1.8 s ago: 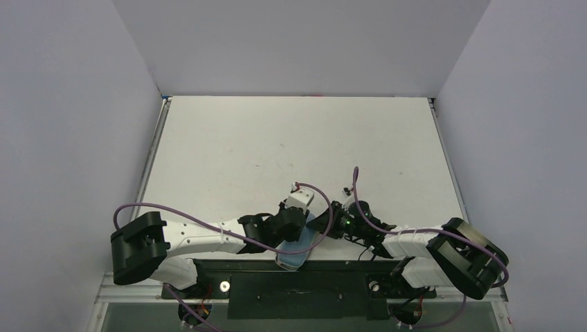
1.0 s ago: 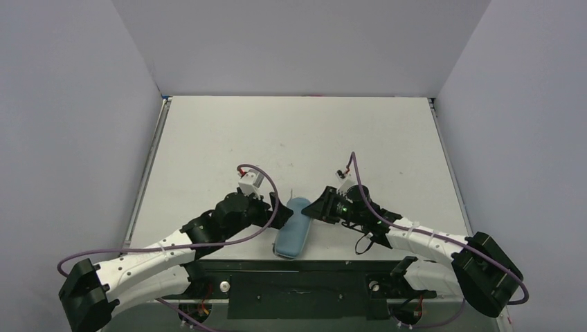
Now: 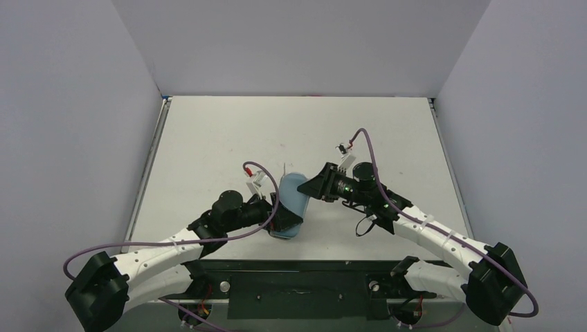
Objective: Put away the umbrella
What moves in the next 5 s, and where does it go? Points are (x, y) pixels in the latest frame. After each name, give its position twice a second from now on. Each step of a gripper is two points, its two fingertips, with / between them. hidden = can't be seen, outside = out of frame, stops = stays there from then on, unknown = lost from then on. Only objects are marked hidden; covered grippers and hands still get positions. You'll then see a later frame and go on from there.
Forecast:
light blue zippered case: (290, 205) (290, 204) (290, 202) (289, 199) (289, 198) (288, 197) (288, 197) (296, 197) (310, 196) (321, 194) (324, 191)
pink patterned folded umbrella: hidden hidden hidden hidden hidden (293, 194) (293, 195) (300, 194) (313, 193) (323, 190) (327, 188)
robot's left gripper: (290, 216)/(302, 219) (294, 217)/(300, 218) (295, 214)/(299, 215) (297, 211)/(301, 212) (297, 211)/(301, 212) (298, 210)/(301, 211) (297, 207)/(301, 209) (287, 202)/(295, 209) (280, 197)/(293, 213) (301, 216)/(307, 237) (310, 219)/(313, 228)
robot's right gripper: (299, 188)/(302, 189) (298, 186)/(301, 187) (299, 173)/(309, 177) (298, 172)/(304, 175) (297, 173)/(303, 176) (294, 178)/(300, 180) (291, 180)/(292, 180) (294, 181)/(296, 182) (311, 177)/(315, 176) (317, 177)/(322, 176) (323, 174)/(329, 175)

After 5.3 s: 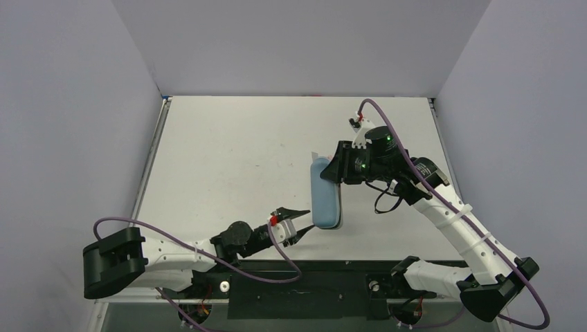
light blue zippered case: (326, 193) (324, 193) (324, 192) (323, 190) (327, 191) (340, 192) (351, 191) (358, 189) (363, 187) (360, 183) (355, 179)
pink patterned folded umbrella: hidden hidden hidden hidden hidden hidden (355, 190) (362, 187) (367, 186) (365, 182) (361, 179)
robot's left gripper: (311, 214)/(315, 223) (316, 216)/(317, 219) (317, 219)/(317, 219) (314, 226)/(314, 226) (317, 228)/(317, 228) (335, 230)/(335, 230) (354, 228)/(354, 228) (365, 224)/(365, 224) (377, 220)/(377, 220) (367, 213)/(367, 213) (362, 207)/(362, 207)
robot's right gripper: (322, 175)/(328, 176) (321, 176)/(327, 177) (322, 175)/(327, 175) (323, 171)/(329, 173) (331, 172)/(337, 174) (342, 171)/(348, 174) (354, 170)/(360, 173) (362, 167)/(367, 171) (369, 166)/(375, 171) (368, 164)/(373, 169) (365, 158)/(370, 163)

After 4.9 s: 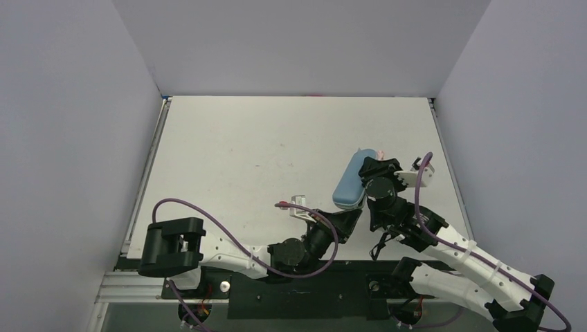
light blue zippered case: (355, 179) (354, 181) (353, 183) (344, 185) (333, 187) (325, 182) (323, 182) (305, 186) (286, 191) (267, 190) (267, 190)
pink patterned folded umbrella: (361, 179) (360, 180) (358, 182) (349, 182) (338, 182) (330, 175) (328, 176) (309, 179) (288, 182) (270, 182) (269, 184)
robot's left gripper: (360, 208)/(360, 208) (374, 204)/(374, 204) (345, 216)/(355, 221) (313, 213)/(331, 226) (302, 191)/(310, 201) (315, 190)/(319, 199) (329, 180)/(330, 186) (322, 183)/(323, 186) (292, 188)/(295, 194) (271, 189)/(276, 195) (271, 191)/(278, 193)
robot's right gripper: (367, 160)/(371, 165) (370, 158)/(375, 163) (362, 162)/(367, 166) (355, 159)/(360, 162) (329, 162)/(331, 163) (324, 155)/(324, 155) (322, 155)/(321, 155) (321, 154)/(322, 152) (326, 174)/(340, 164) (298, 229)/(308, 211) (280, 229)/(289, 213)

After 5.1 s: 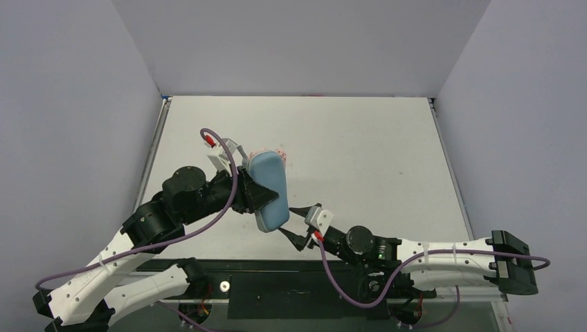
light blue zippered case: (269, 191) (269, 192) (270, 192) (274, 195) (279, 199) (281, 202) (279, 202) (277, 202) (278, 204) (285, 210) (287, 215)
pink patterned folded umbrella: (271, 185) (271, 187) (272, 188) (276, 190) (280, 193) (283, 195) (282, 195) (281, 195) (282, 196) (288, 202) (290, 206)
robot's left gripper: (271, 191)/(277, 193) (271, 192)/(277, 194) (272, 193)/(278, 194) (276, 192)/(282, 193) (284, 200)/(290, 201) (282, 206)/(288, 209) (285, 212)/(296, 218) (290, 213)/(294, 215) (296, 207)/(300, 209) (299, 214)/(303, 218) (299, 225)/(302, 230)
robot's right gripper: (279, 226)/(287, 212) (279, 219)/(283, 212) (281, 216)/(281, 216) (286, 211)/(286, 211) (290, 199)/(290, 199) (290, 202)/(290, 202) (288, 200)/(288, 200) (287, 199)/(287, 199) (291, 184)/(291, 184) (298, 188)/(310, 179) (316, 178)/(318, 177)

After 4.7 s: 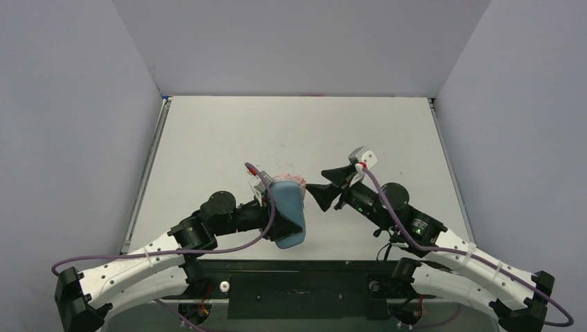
robot's left gripper: (298, 223)/(302, 227) (299, 226)/(302, 230) (300, 226)/(303, 231) (299, 226)/(301, 231) (300, 229)/(301, 235) (301, 229)/(302, 235) (303, 227)/(304, 233) (305, 228)/(306, 234) (305, 229)/(303, 237) stops
robot's right gripper: (307, 183)/(318, 174) (311, 187)/(311, 186) (302, 193)/(303, 193) (307, 198)/(314, 182) (307, 192)/(309, 189) (309, 195)/(310, 192) (308, 194)/(308, 194) (296, 197)/(296, 197) (283, 204)/(283, 204) (293, 202)/(293, 201) (301, 201)/(303, 196)

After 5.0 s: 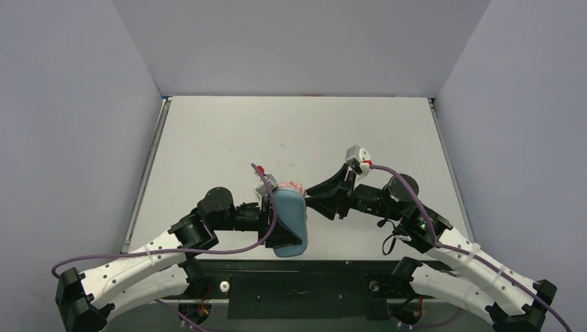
light blue zippered case: (289, 222) (285, 221) (279, 220) (265, 218) (263, 222) (263, 223) (264, 223) (265, 222) (269, 214) (271, 228) (275, 232)
pink patterned folded umbrella: (291, 214) (288, 214) (282, 214) (267, 215) hidden hidden hidden hidden (271, 209) hidden hidden
robot's left gripper: (301, 233)/(302, 239) (300, 233)/(301, 239) (288, 229)/(293, 232) (269, 235)/(276, 236) (267, 238)/(275, 239) (268, 239)/(276, 240) (269, 239)/(276, 240) (270, 238)/(277, 239) (275, 234)/(282, 235) (274, 257)/(281, 258) (280, 248)/(287, 250)
robot's right gripper: (302, 200)/(304, 194) (312, 190)/(318, 180) (306, 218)/(314, 206) (287, 223)/(297, 207) (276, 225)/(285, 207) (273, 222)/(280, 208) (273, 214)/(274, 212) (274, 215)/(274, 215) (278, 202)/(278, 202) (293, 138)/(293, 138) (304, 158)/(321, 153)

